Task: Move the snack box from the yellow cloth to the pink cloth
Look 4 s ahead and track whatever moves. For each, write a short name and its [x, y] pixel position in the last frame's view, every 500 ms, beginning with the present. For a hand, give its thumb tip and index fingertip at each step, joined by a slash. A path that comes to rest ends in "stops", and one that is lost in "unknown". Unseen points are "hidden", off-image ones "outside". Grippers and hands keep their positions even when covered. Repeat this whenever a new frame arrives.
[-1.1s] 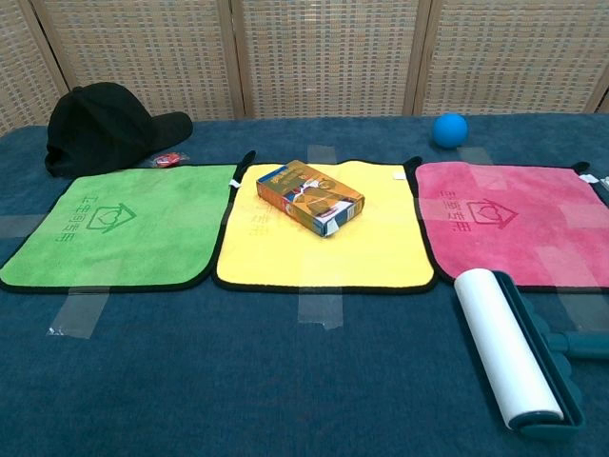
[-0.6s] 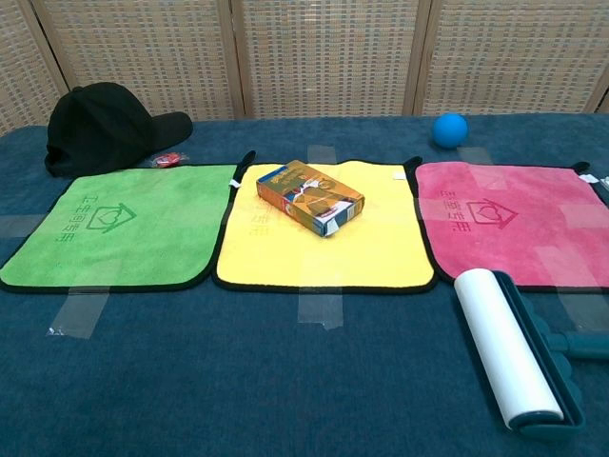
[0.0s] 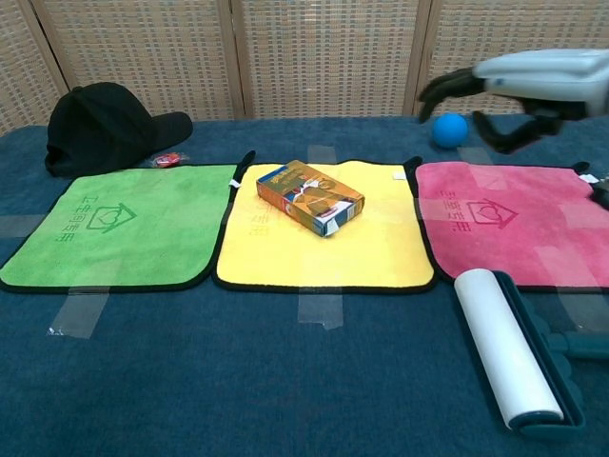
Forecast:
orange snack box: [310, 197] [310, 197] [310, 197] [319, 197] [364, 203] [415, 215] [464, 228] [503, 229] [503, 229]
five-fingered robot hand: [476, 114]/[421, 121] [289, 136]/[253, 140] [263, 169]/[236, 183] [266, 184]/[253, 202] [311, 178]/[301, 200] [362, 178]/[354, 203] [408, 184]/[402, 211] [482, 159]/[474, 179] [517, 89]/[496, 113]

